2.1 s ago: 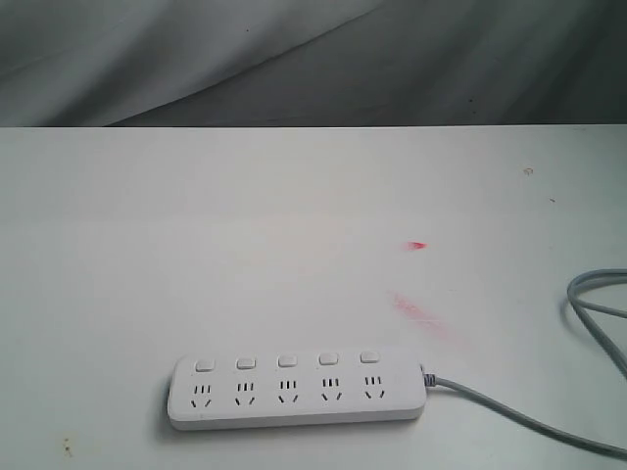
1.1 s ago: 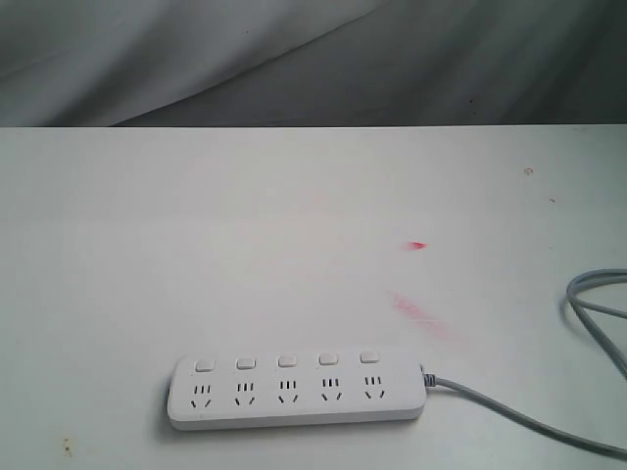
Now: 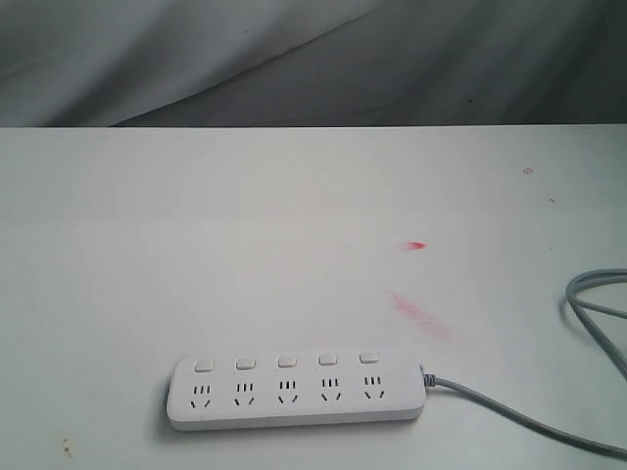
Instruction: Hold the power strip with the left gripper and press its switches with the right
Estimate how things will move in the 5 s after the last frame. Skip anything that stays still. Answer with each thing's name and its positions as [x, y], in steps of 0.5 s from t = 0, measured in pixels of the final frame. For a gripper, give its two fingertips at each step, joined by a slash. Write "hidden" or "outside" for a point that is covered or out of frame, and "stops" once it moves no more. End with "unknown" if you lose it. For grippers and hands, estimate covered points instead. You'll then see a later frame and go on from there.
robot's left gripper: outside [71, 152]/[71, 152] [72, 283]/[72, 284] [65, 297]/[65, 298] [93, 320]/[62, 409] [143, 357]/[110, 437] [168, 342]/[144, 420] [183, 313]/[164, 415] [187, 329]/[175, 422] [202, 329]/[184, 418] [200, 341]/[178, 430]

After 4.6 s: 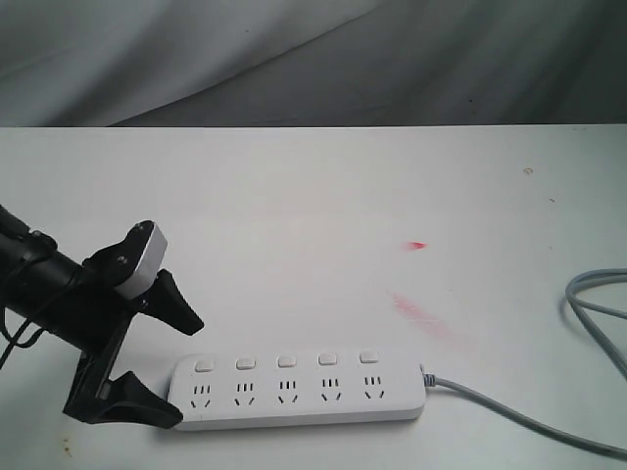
robot's left gripper: [200, 332]/[181, 421] [200, 344]/[178, 432] [203, 351]/[186, 435] [203, 355]/[187, 436] [201, 364]/[189, 424] stops
robot's right gripper: outside outside outside outside outside outside outside outside outside outside [485, 85]/[486, 84]

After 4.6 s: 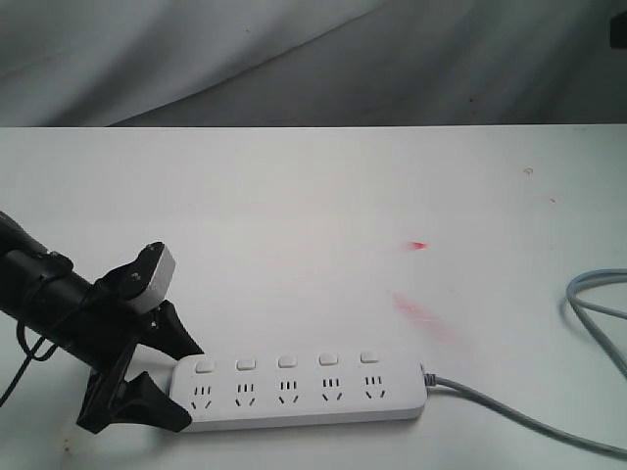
robot's right gripper: [613, 44]/[616, 44] [461, 108]/[462, 107] [321, 240]/[332, 219] [229, 275]/[247, 237] [195, 324]/[208, 277] [194, 348]/[206, 300] [187, 356]/[198, 306] [192, 362]/[204, 313] [203, 371]/[215, 323] [202, 372]/[216, 325] [193, 361]/[210, 316]

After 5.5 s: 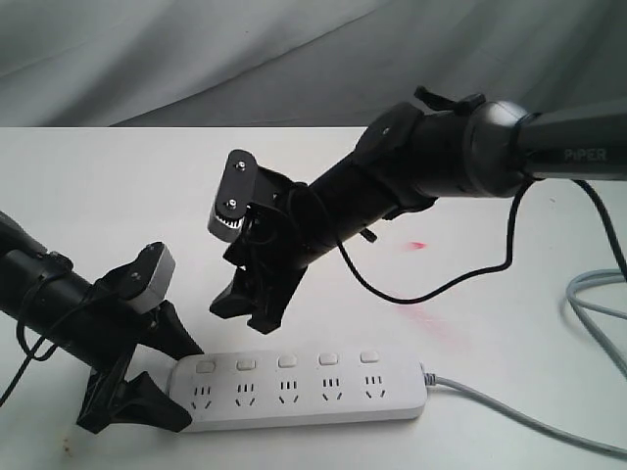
robot's right gripper: [215, 314]/[227, 265] [230, 346]/[241, 296] [234, 359]/[245, 310] [234, 358]/[245, 309] [239, 366]/[251, 317] [234, 367]/[249, 321] [241, 369]/[259, 325] [242, 319]/[258, 271] [268, 309]/[280, 261] [275, 340]/[287, 293] [278, 339]/[291, 292]

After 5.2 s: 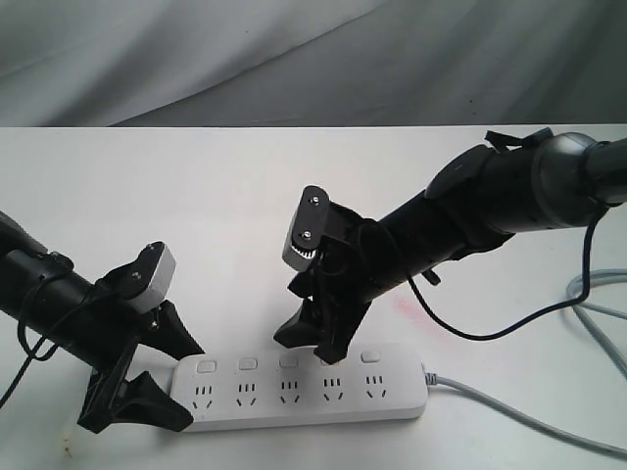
robot's right gripper: [279, 340]/[291, 294] [276, 347]/[289, 301] [277, 357]/[290, 312] [279, 365]/[296, 323] [286, 367]/[304, 325] [294, 329]/[308, 281] [316, 314]/[325, 266] [318, 343]/[326, 296] [322, 344]/[329, 297] [323, 354]/[330, 308] [322, 361]/[331, 317]

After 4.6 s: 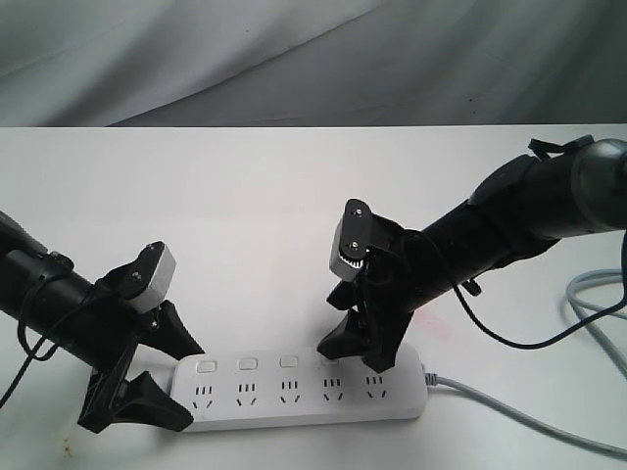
robot's right gripper: [323, 354]/[330, 308] [323, 360]/[333, 317] [327, 359]/[339, 316] [324, 343]/[336, 298] [350, 324]/[361, 278] [355, 349]/[366, 304] [359, 353]/[370, 308] [365, 360]/[379, 316] [367, 309]/[387, 264] [473, 54]/[537, 8] outside

